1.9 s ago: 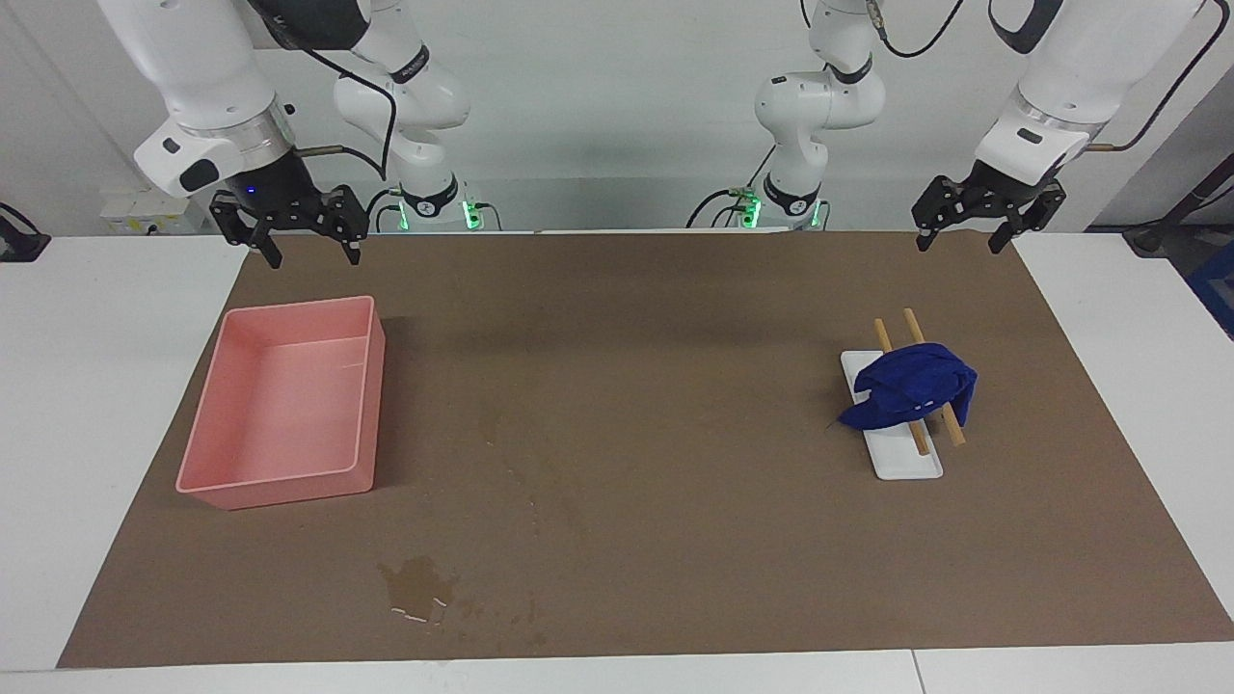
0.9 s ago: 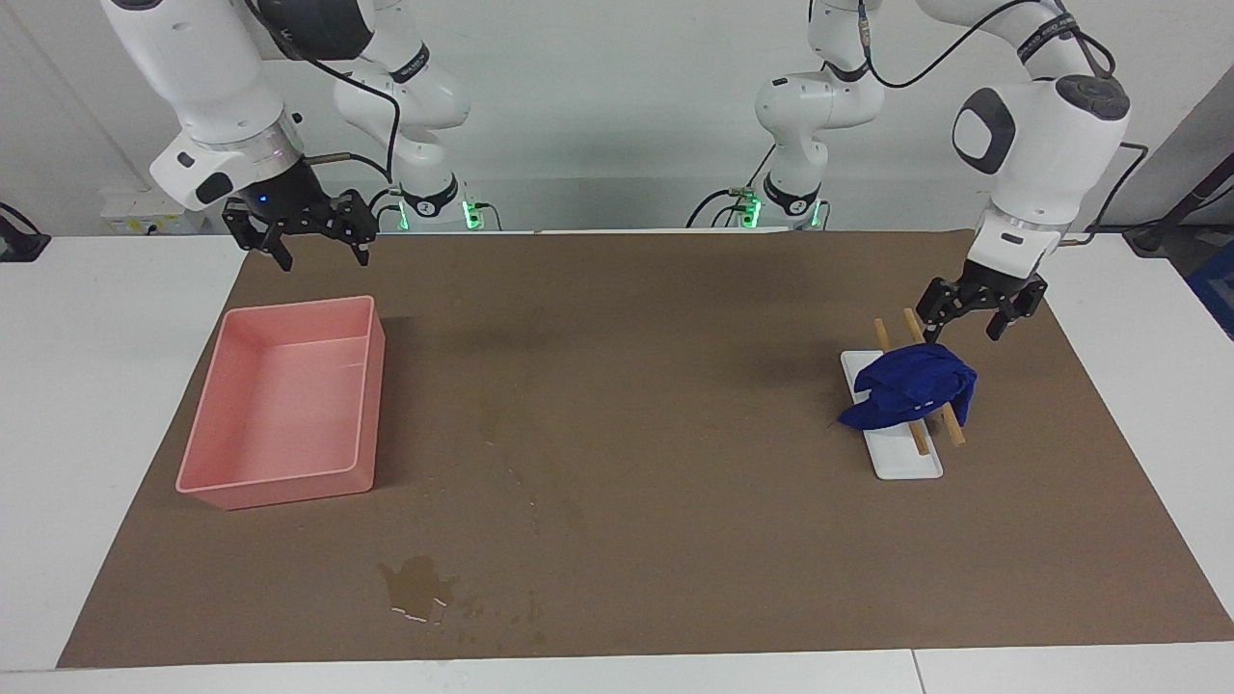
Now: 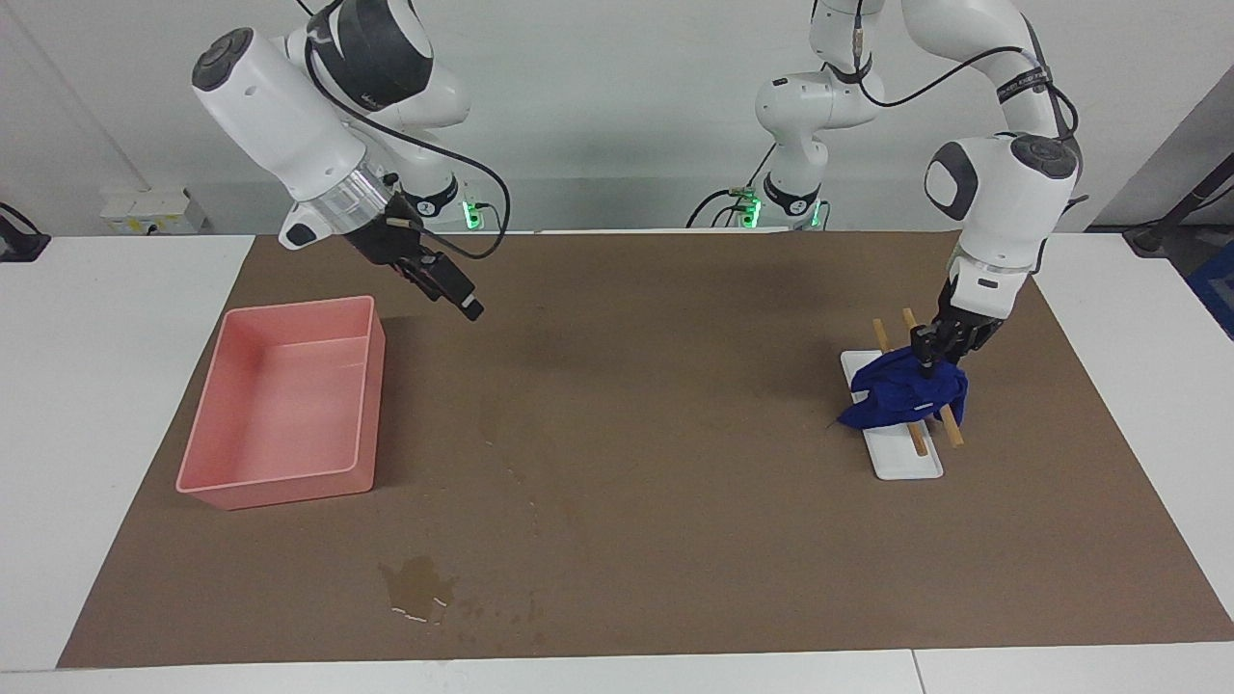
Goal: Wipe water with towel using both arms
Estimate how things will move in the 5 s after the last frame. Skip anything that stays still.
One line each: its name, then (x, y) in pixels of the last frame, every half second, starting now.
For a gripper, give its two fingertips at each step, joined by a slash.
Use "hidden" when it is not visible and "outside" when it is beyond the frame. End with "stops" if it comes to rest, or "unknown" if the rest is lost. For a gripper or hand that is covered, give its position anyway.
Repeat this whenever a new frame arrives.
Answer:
blue towel: (906, 387) (892, 380) (796, 364) (710, 346) (671, 330) (657, 330) (588, 330) (500, 331) (431, 330) (423, 334) (468, 349)
robot's left gripper: (930, 372)/(950, 366) (932, 357)/(939, 354) (804, 345)/(807, 340) (725, 322)/(727, 317) (695, 307)/(697, 301) (689, 307)/(690, 302) (674, 307)/(678, 296) (745, 332)/(773, 307) (854, 331)/(912, 323) (890, 260)/(956, 260) (888, 262)/(954, 263)
robot's right gripper: (443, 297)/(478, 314) (557, 295)/(577, 324) (655, 290)/(665, 325) (686, 291)/(695, 326) (679, 308)/(689, 337) (667, 333)/(669, 338) (587, 325)/(592, 328) (509, 318)/(515, 319) (405, 322)/(411, 322) (427, 326)/(432, 327) (473, 354)/(479, 355)

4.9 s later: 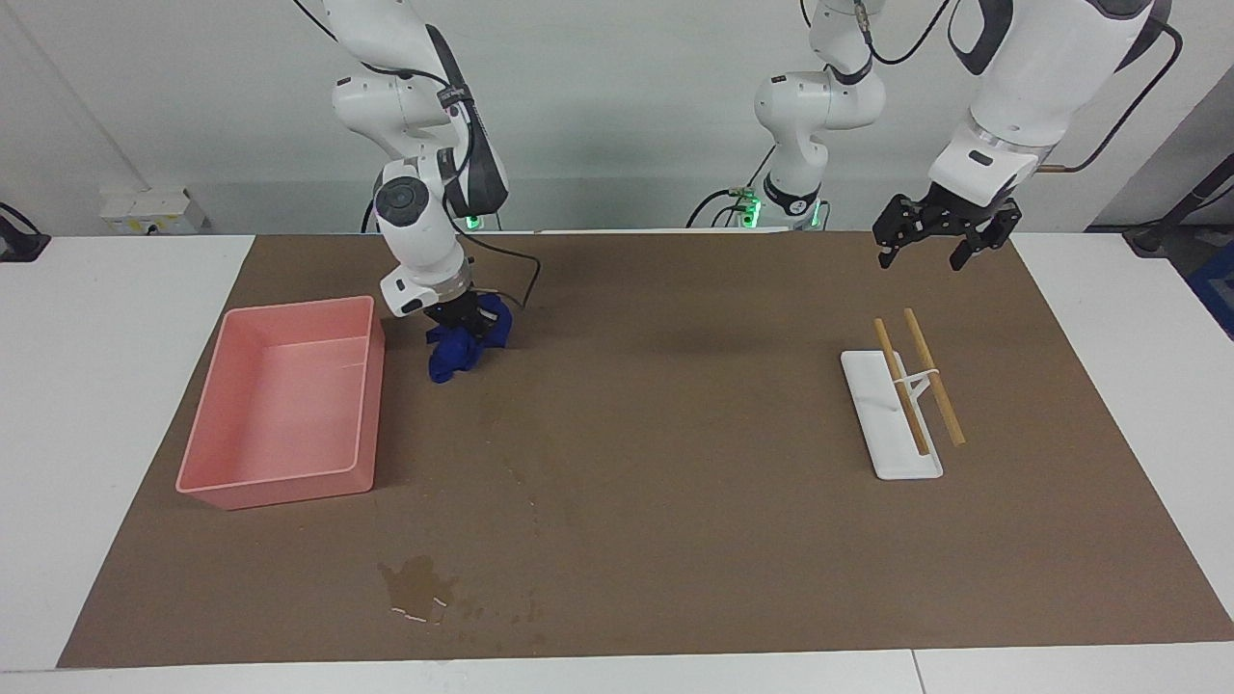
blue towel: (467, 337) (470, 380) (532, 453) (550, 515) (472, 534) (380, 465) (259, 434) (278, 445) stops
robot's right gripper: (472, 338)/(478, 340) (479, 390)/(485, 391) (548, 462)/(554, 463) (556, 521)/(562, 520) (470, 526)/(477, 524) (371, 456)/(379, 454) (237, 429)/(248, 425) (215, 373)/(284, 357) (268, 238)/(346, 232) (276, 199)/(350, 194) (294, 201)/(366, 193)

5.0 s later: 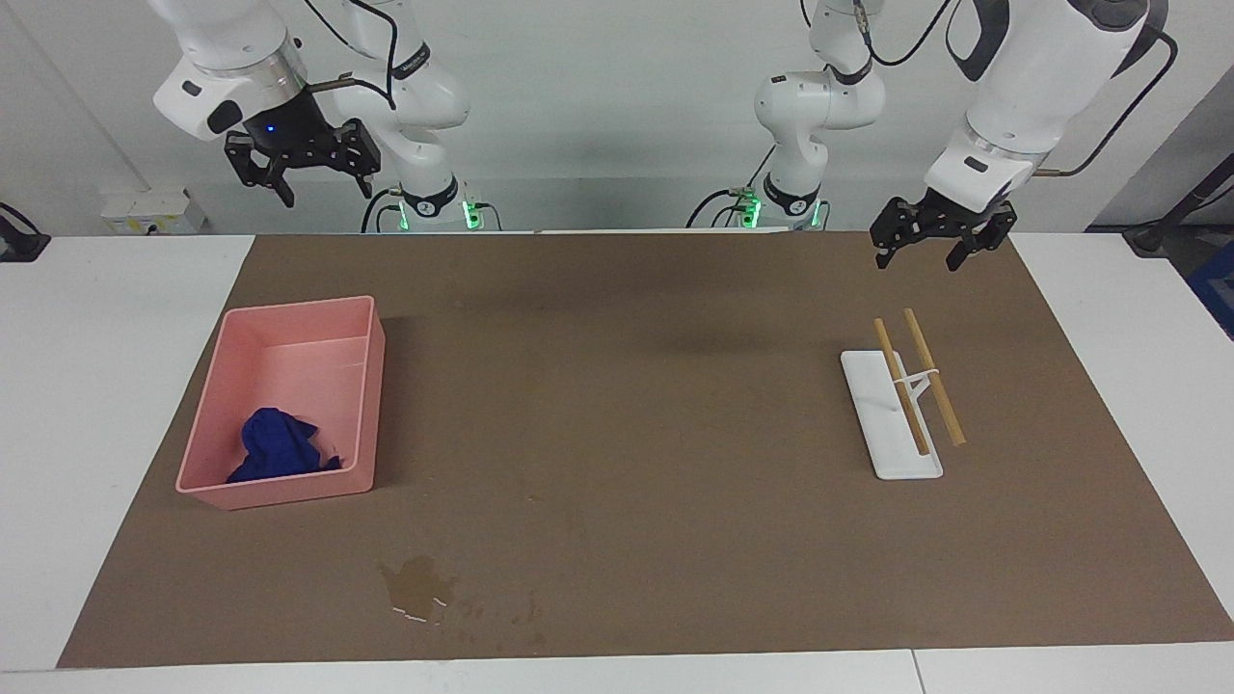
robot's right gripper: (294, 201)/(366, 193) (298, 201)/(371, 192) (297, 203)/(369, 194) (303, 192)/(374, 185) (282, 217)/(356, 209) (269, 232)/(347, 224) (273, 237)/(351, 228) (274, 237)/(352, 228) (277, 239)/(354, 230) stops

